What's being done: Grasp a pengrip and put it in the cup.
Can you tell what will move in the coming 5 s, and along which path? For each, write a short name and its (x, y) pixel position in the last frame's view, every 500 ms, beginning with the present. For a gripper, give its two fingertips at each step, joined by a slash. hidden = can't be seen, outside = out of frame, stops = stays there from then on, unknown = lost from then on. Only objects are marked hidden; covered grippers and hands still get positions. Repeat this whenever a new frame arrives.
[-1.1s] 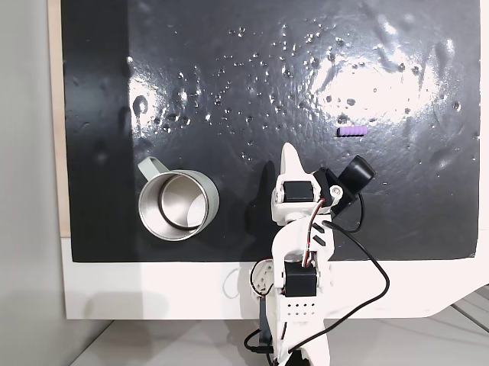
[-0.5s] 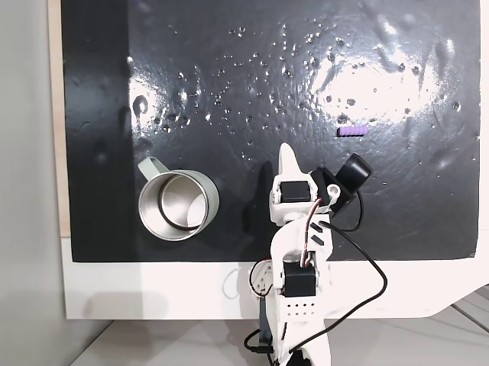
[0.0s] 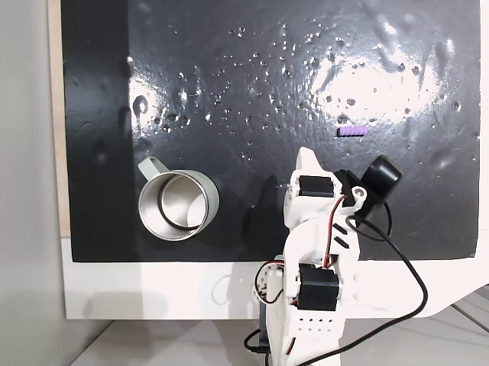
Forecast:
gripper: (305, 142)/(307, 142) (336, 144)/(370, 150) (361, 138)/(398, 142) (356, 146)/(390, 147) (363, 143)/(394, 143) (356, 137)/(384, 136) (353, 131)/(356, 131) (361, 134)/(362, 134) (383, 132)/(385, 132) (304, 128)/(306, 128) (198, 164)/(199, 163)

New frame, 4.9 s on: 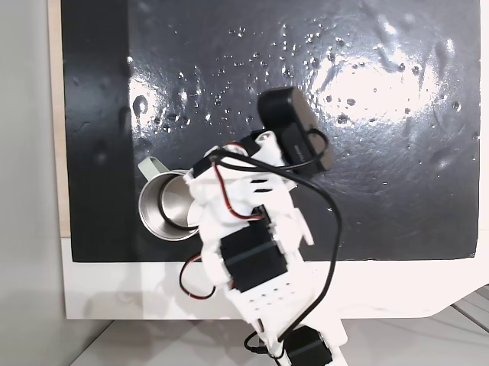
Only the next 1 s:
gripper: (215, 152)/(216, 151) (173, 197)/(173, 195) (168, 204)/(184, 175)

